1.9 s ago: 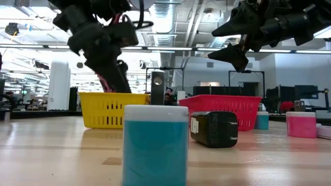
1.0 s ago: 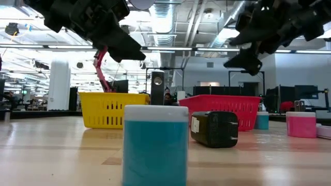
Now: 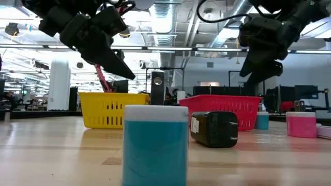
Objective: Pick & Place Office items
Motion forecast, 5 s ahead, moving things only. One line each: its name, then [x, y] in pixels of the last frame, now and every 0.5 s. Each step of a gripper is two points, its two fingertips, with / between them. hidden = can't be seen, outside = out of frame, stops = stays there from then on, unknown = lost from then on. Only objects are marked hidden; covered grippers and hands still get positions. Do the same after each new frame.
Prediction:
red-framed flat case: hidden hidden hidden hidden hidden hidden hidden hidden [239, 57] [220, 78] [221, 97]
robot's left gripper: [135, 77]/[128, 73] [136, 78]/[127, 73] [141, 72]/[133, 66] [144, 67]/[137, 60] [145, 66]/[138, 57] [145, 65]/[138, 58] [145, 65]/[138, 58] [145, 65]/[138, 59] [145, 65]/[137, 59] [145, 65]/[138, 58] [147, 63]/[140, 56]
robot's right gripper: [241, 77]/[246, 87] [239, 78]/[245, 88] [261, 80]/[263, 91] [293, 53]/[283, 73] outside outside outside outside [232, 58]/[232, 58] [218, 80]/[217, 80] [219, 96]/[218, 96]

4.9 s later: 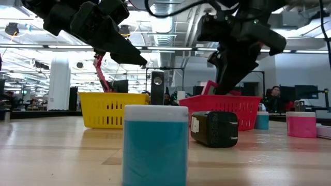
robot's left gripper: [147, 63]/[140, 56] [148, 61]/[141, 54] [148, 61]/[141, 54] [152, 52]/[146, 43] [153, 51]/[147, 41] [153, 50]/[147, 40] [155, 45]/[150, 34] [158, 34]/[154, 22] [159, 32]/[155, 19] stops
robot's right gripper: [219, 96]/[217, 96] [226, 111]/[224, 110] [227, 110]/[223, 110] [241, 69]/[237, 72] [264, 90]/[260, 94] [269, 102]/[260, 102] [277, 126]/[269, 122] [268, 121]/[260, 121] [266, 115]/[256, 115] [263, 125]/[254, 124] [257, 132]/[252, 130]

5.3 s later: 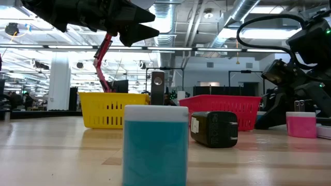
teal USB charger: [261, 120] [262, 121] [264, 120] [263, 100] [234, 61] [194, 29] [167, 15] [164, 10] [166, 9] [169, 6] [171, 8]
robot's left gripper: [159, 32]/[155, 19] [159, 32]/[155, 19] [159, 32]/[155, 19] [159, 25]/[150, 11] [166, 12]/[153, 4] [178, 13]/[162, 12] [178, 2]/[158, 2] [173, 7]/[148, 5] [165, 3]/[144, 0] outside outside
robot's right gripper: [257, 132]/[253, 131] [263, 135]/[254, 133] [262, 135]/[257, 134] [259, 106]/[256, 110] [231, 48]/[229, 57] [184, 26]/[183, 40] [159, 12]/[158, 29] [158, 4]/[156, 23] [161, 2]/[158, 21] [166, 1]/[163, 21] [167, 3]/[164, 23]

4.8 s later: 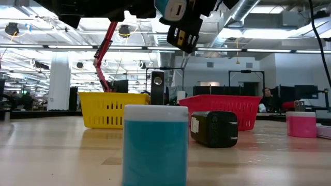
teal USB charger: [171, 7] [172, 10] [166, 8] [162, 2] [161, 1] [158, 18] [155, 62] [125, 72] [109, 96] [111, 97] [110, 100]
robot's left gripper: outside outside outside outside outside [161, 0]/outside [158, 59]/[149, 58] [130, 73]/[125, 71] [112, 99]/[106, 97] [114, 97]/[109, 96] [114, 101]/[109, 100]
robot's right gripper: [167, 2]/[164, 22] [169, 5]/[166, 25] outside/[160, 20] outside/[157, 12] outside/[159, 14] outside/[171, 26] outside/[207, 28] [227, 32]/[218, 51] [220, 38]/[213, 55] stops

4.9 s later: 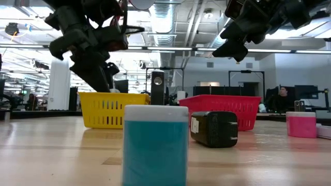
teal USB charger: [111, 99] [108, 104] [109, 106] hidden hidden hidden hidden hidden hidden hidden hidden
robot's left gripper: [114, 99]/[109, 98] [109, 108]/[103, 107] [111, 106]/[106, 105] [116, 106]/[111, 105] [118, 106]/[114, 105] [139, 71]/[135, 65] [156, 49]/[149, 40] [156, 48]/[150, 38] [156, 48]/[150, 38] [156, 48]/[150, 39] [155, 51]/[149, 42]
robot's right gripper: [220, 38]/[213, 55] [220, 38]/[213, 55] [220, 38]/[213, 55] [220, 38]/[213, 55] [220, 38]/[214, 55] [238, 63]/[235, 79] [298, 83]/[306, 100] [318, 115]/outside [315, 128]/outside [315, 136]/outside [312, 133]/outside

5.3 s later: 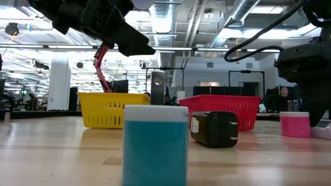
pale pink flat case: [326, 133] [325, 132] [325, 131] [325, 127] [318, 113] [277, 84] [223, 63] [215, 77] [219, 88] [227, 95] [236, 100]
robot's left gripper: [155, 52]/[148, 43] [155, 52]/[148, 43] [155, 52]/[148, 43] [155, 52]/[148, 43] [155, 52]/[148, 43] [155, 52]/[148, 43] [149, 62]/[143, 52] stops
robot's right gripper: [310, 133]/outside [309, 133]/outside [319, 126]/outside [320, 135]/outside [326, 138]/[330, 139] [263, 79]/[265, 79] [210, 73]/[210, 74] [206, 83]/[205, 84] [208, 96]/[207, 97] [226, 106]/[223, 106] [231, 108]/[227, 108]

